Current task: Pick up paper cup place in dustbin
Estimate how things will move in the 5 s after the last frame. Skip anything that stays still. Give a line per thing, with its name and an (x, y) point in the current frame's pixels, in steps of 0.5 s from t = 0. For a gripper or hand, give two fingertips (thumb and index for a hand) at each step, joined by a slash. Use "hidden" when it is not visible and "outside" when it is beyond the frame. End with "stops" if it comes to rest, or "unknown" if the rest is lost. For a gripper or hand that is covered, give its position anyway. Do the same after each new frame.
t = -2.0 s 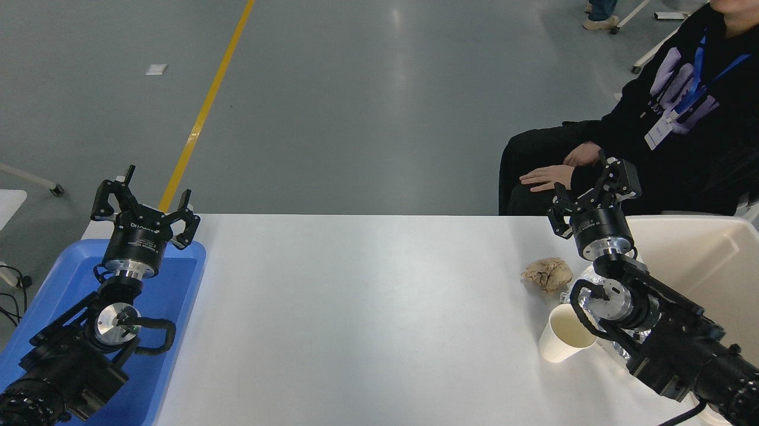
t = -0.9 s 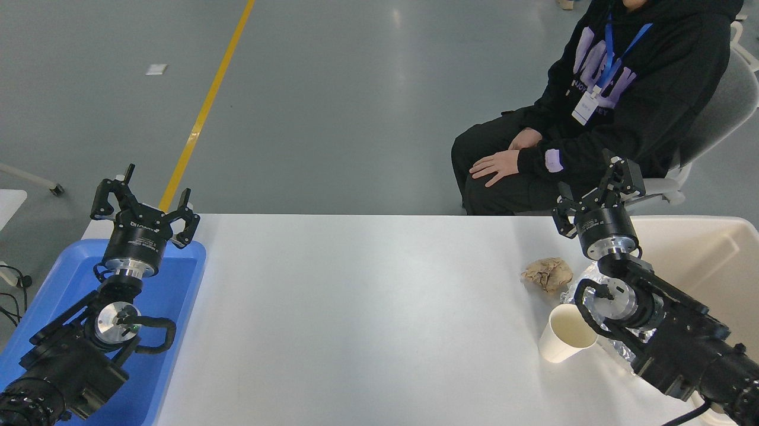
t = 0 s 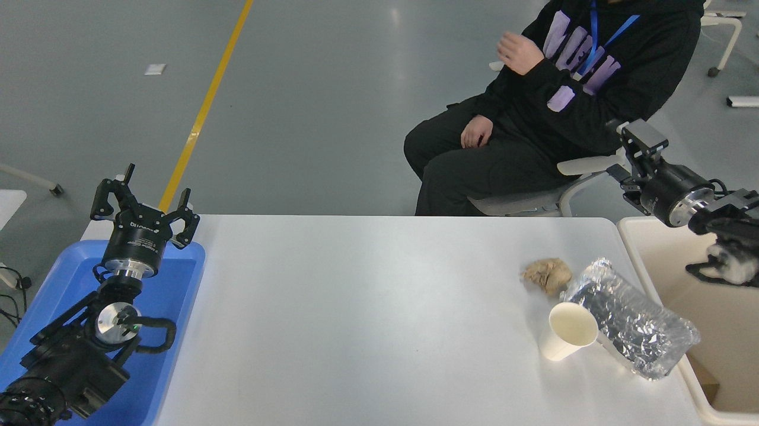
white paper cup: (568, 334) (568, 334) (568, 334) (568, 334) (568, 334) (568, 334) (568, 334) (568, 334) (568, 334) (555, 328) (553, 326)
human hand on the left: (483, 143)/(473, 147) (482, 135)/(472, 137) (431, 137)/(423, 140) (369, 133)/(361, 137) (294, 132)/(285, 136) (232, 136)/(223, 141) (208, 142)/(200, 147) (193, 144)/(186, 149) (190, 138)/(181, 146) (194, 124)/(188, 135) (184, 110)/(179, 119)
human hand on the right: (512, 35)/(503, 33) (510, 3)/(492, 0) (489, 0)/(468, 0) outside outside outside outside (199, 1)/(184, 2) (181, 146)/(168, 170) (184, 147)/(171, 167) (178, 151)/(175, 164)
robot's right gripper: (606, 127)/(609, 166) (595, 151)/(633, 179) (589, 159)/(651, 164) (567, 130)/(634, 134) (564, 125)/(633, 128) (556, 235)/(616, 244) (557, 293)/(609, 302) (572, 313)/(623, 319) (570, 329)/(600, 334) (577, 330)/(577, 330) (577, 328)/(577, 328)

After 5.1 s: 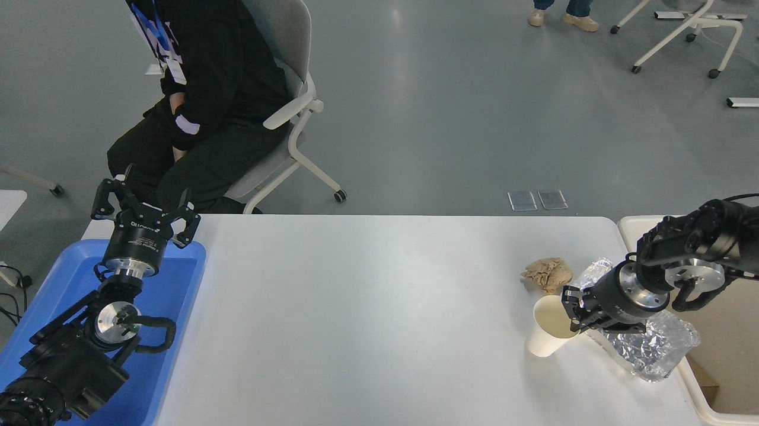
white paper cup: (553, 325) (546, 275) (550, 192) (562, 148) (640, 170) (721, 225) (738, 264) hidden hidden hidden hidden
human hand on the left: (181, 108)/(177, 116) (158, 113)/(153, 128) (142, 118)/(138, 137) (134, 124)/(133, 143) stops
human hand on the right: (177, 151)/(176, 163) (163, 161)/(165, 173) (151, 171)/(155, 188) (146, 177)/(153, 199) stops
robot's right gripper: (579, 329)/(579, 329) (575, 283)/(575, 283) (588, 185)/(588, 185) (595, 145)/(595, 145) (687, 158)/(687, 158) outside outside outside outside outside (687, 262)/(740, 295)

